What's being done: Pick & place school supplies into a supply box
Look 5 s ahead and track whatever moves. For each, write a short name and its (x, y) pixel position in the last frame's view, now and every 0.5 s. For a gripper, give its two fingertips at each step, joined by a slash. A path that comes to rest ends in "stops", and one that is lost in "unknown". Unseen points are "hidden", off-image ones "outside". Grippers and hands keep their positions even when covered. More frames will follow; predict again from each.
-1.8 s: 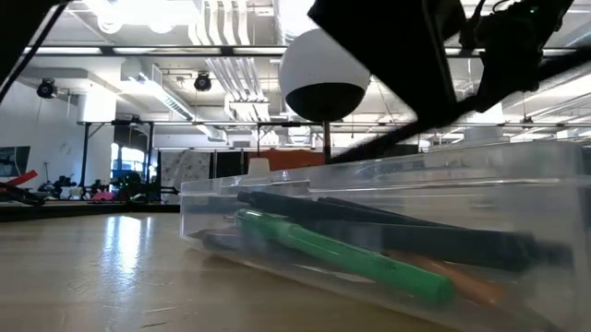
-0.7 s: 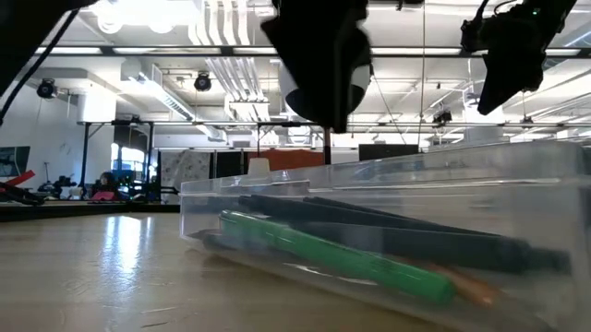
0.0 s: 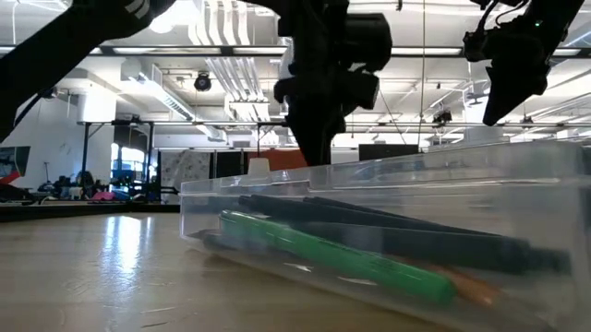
robot's left gripper: (320, 173)/(316, 171) (302, 180)/(298, 181) (288, 197)/(283, 200) (286, 205)/(280, 208) (279, 223)/(273, 227) (270, 230)/(269, 231) (273, 203)/(272, 203) (332, 106)/(332, 106) (312, 135)/(312, 135) (278, 186)/(259, 189) (252, 230)/(238, 233)
robot's right gripper: (487, 124)/(489, 125) (485, 124)/(487, 125) (466, 116)/(469, 119) (465, 133)/(469, 134) (465, 135)/(468, 136) (463, 135)/(467, 136) (461, 131)/(465, 132) (484, 103)/(487, 106) (498, 104)/(500, 107) (498, 108)/(501, 111) (496, 108)/(499, 111)

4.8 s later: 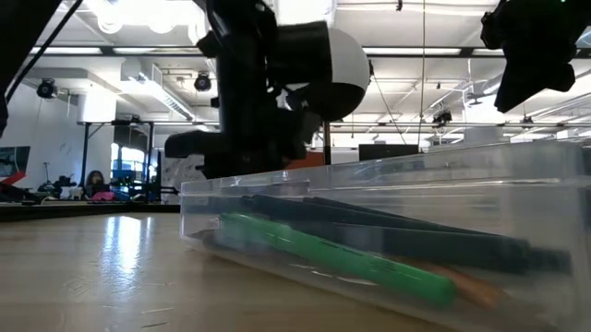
clear plastic supply box: (397, 232) (397, 232) (397, 232) (397, 232) (397, 232) (396, 230) (372, 214) (291, 187) (295, 211) (327, 218) (358, 219)
black pen: (379, 254) (379, 254) (379, 254) (379, 254) (379, 254) (378, 252) (350, 235) (259, 200) (286, 228) (312, 234) (332, 234)
purple pen: hidden hidden hidden hidden hidden (357, 207) (354, 208) (309, 194) hidden hidden hidden
brown pen: (254, 235) (254, 235) (254, 235) (254, 235) (254, 235) (254, 235) (240, 234) (182, 228) (178, 227) stops
green pen: (337, 255) (337, 255) (337, 255) (337, 256) (337, 257) (336, 255) (311, 234) (226, 192) (259, 216) (285, 222) (304, 222)
robot's left gripper: (262, 219)/(244, 224) (243, 245)/(241, 245) (255, 217)/(255, 217) (314, 106)/(314, 105) (338, 148)/(335, 146) (347, 172)/(340, 171) (229, 197)/(221, 198) (215, 163)/(209, 162) (159, 202)/(153, 202) (217, 175)/(214, 177) (196, 205)/(202, 206)
robot's right gripper: (498, 108)/(500, 111) (495, 108)/(498, 111) (494, 108)/(497, 111) (496, 110)/(499, 113) (501, 112)/(504, 115) (505, 113)/(507, 116) (505, 115)/(508, 118) (510, 126)/(513, 128) (515, 136)/(518, 138) stops

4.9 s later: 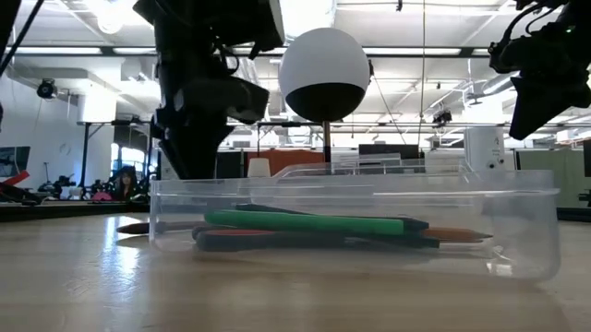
brown pen: (175, 227) (175, 227) (168, 226) (238, 115) (343, 118) (355, 224) (379, 247) stops
robot's left gripper: (198, 202)/(202, 202) (182, 234)/(191, 237) (172, 249)/(172, 249) (243, 133)/(244, 133) (336, 124)/(336, 124) (329, 143)/(324, 134) (273, 138)/(269, 136) (267, 192)/(262, 194) (264, 204)/(257, 207) (260, 226)/(253, 229) (247, 238)/(246, 238)
robot's right gripper: (513, 136)/(517, 138) (515, 138)/(518, 139) (516, 140)/(519, 142) (515, 140)/(519, 142) (517, 142)/(520, 143) (524, 145)/(527, 147) (522, 145)/(524, 146) (519, 144)/(523, 146) (515, 143)/(518, 144) stops

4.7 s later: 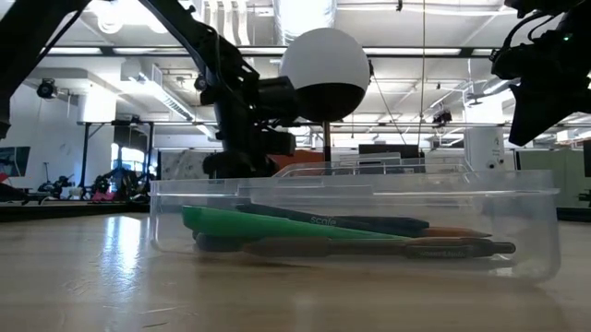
dark pen: hidden hidden (301, 88) (307, 124) (315, 170) (323, 215) (325, 224) stops
robot's left gripper: (259, 229)/(254, 231) (243, 227)/(242, 227) (270, 126)/(270, 125) (348, 96)/(349, 95) (326, 162)/(325, 155) (293, 132)/(288, 132) (327, 171)/(323, 174) (315, 204)/(311, 208) (307, 219)/(304, 222) (284, 224)/(283, 225) (276, 183)/(276, 182)

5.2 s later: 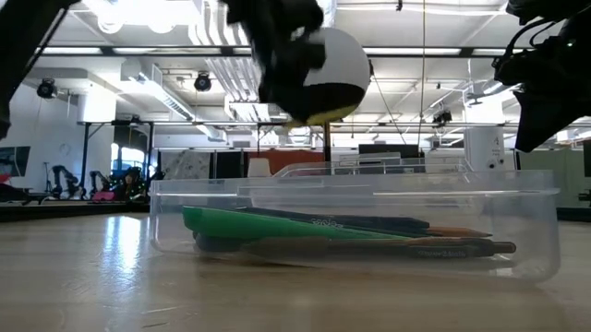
clear plastic supply box: (358, 219) (358, 219) (358, 219) (358, 219) (358, 219) (351, 218) (368, 199) (365, 190) (362, 181) (366, 180) (380, 192)
black pen: (332, 234) (332, 234) (332, 234) (332, 234) (332, 234) (334, 234) (351, 232) (346, 224) (340, 215) (340, 214) (349, 223)
brown pen: (379, 247) (379, 247) (379, 248) (380, 249) (380, 249) (376, 247) (377, 245) (352, 231) (327, 216) (315, 212) (321, 224)
dark pen: (325, 224) (325, 224) (325, 224) (325, 224) (325, 224) (331, 224) (351, 223) (353, 216) (354, 209) (360, 208) (373, 216)
yellow pen: (321, 117) (366, 78) (367, 161) (368, 211) (368, 211) (369, 214) (383, 215) (365, 211) (347, 206) (342, 208) (358, 219)
green pen: (295, 229) (295, 229) (295, 229) (295, 230) (295, 230) (299, 229) (312, 228) (311, 216) (310, 204) (312, 202) (320, 213)
robot's left gripper: (300, 136)/(301, 135) (332, 74)/(332, 71) (296, 180)/(291, 174) (275, 117)/(266, 102) (143, 61)/(132, 36) (130, 261)/(130, 262) (195, 259)/(196, 261) (269, 238)/(271, 239) (296, 226)/(299, 226) (243, 182)/(245, 182) (231, 225)/(234, 225)
robot's right gripper: (520, 149)/(524, 150) (521, 149)/(524, 150) (531, 151)/(534, 153) (504, 173)/(511, 177) (457, 196)/(463, 199) (434, 204)/(439, 209) (413, 141)/(418, 149) (440, 96)/(443, 108) (408, 142)/(413, 153) (379, 147)/(384, 157) (330, 111)/(335, 122)

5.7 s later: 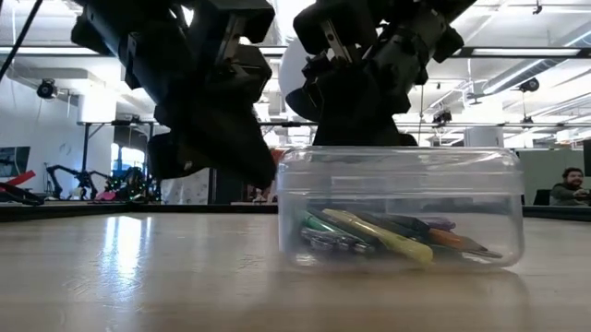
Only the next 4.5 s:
clear plastic supply box: (400, 208) (406, 207) (411, 206) stops
black pen: (360, 235) (376, 233) (391, 231) (397, 231) stops
purple pen: (423, 222) (429, 221) (435, 220) stops
brown pen: (331, 240) (349, 237) (367, 234) (374, 233) stops
dark pen: (390, 227) (401, 225) (413, 223) stops
yellow pen: (380, 234) (391, 231) (402, 228) stops
green pen: (331, 228) (350, 227) (369, 226) (377, 226) stops
robot's left gripper: (267, 189)/(271, 184) (288, 215)/(293, 211) (232, 221)/(235, 220) (244, 6)/outside outside (180, 35)/(178, 30) (165, 38)/(163, 32) (168, 72)/(167, 68) (173, 98)/(172, 93) (174, 126)/(173, 122)
robot's right gripper: (326, 178)/(333, 186) (332, 183)/(338, 191) (339, 143)/(344, 150) (424, 11)/(425, 18) outside (502, 21)/(497, 30) (476, 59)/(471, 67) (475, 66)/(470, 74) (475, 72)/(470, 80) (476, 67)/(471, 75)

